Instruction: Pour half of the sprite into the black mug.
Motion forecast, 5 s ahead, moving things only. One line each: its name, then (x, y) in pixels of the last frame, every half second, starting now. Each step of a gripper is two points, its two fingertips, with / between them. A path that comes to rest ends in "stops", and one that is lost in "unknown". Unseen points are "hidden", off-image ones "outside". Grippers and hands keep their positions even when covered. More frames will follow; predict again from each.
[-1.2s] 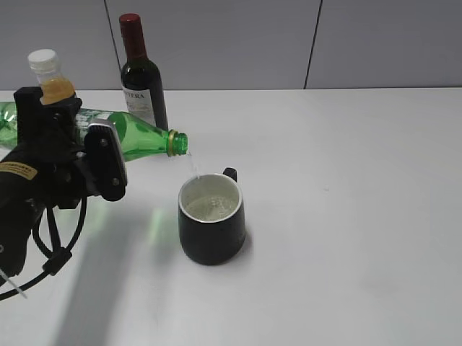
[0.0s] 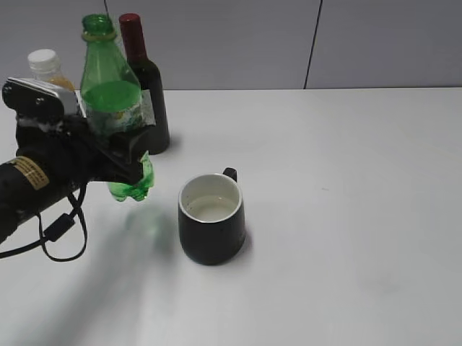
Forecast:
green Sprite bottle: (116, 113) (155, 103) (195, 93) (226, 85) (224, 91) (223, 96) (222, 100) stops
robot's left gripper: (123, 120)/(150, 130) (170, 73)/(194, 85) (206, 71)/(226, 81) (233, 93)/(252, 105) (233, 102)/(252, 113) (230, 97)/(256, 112) (209, 101)/(233, 120) (179, 98)/(204, 117) (99, 84)/(132, 104) outside/(25, 110) outside

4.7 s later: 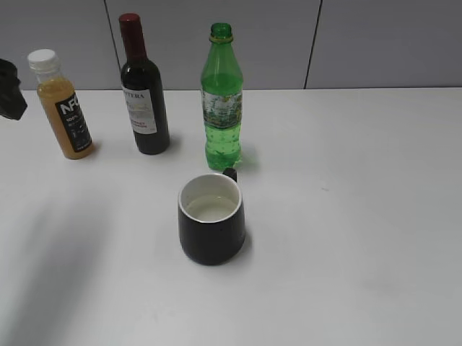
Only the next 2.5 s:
robot's left gripper: outside/(17, 110) outside outside outside outside outside

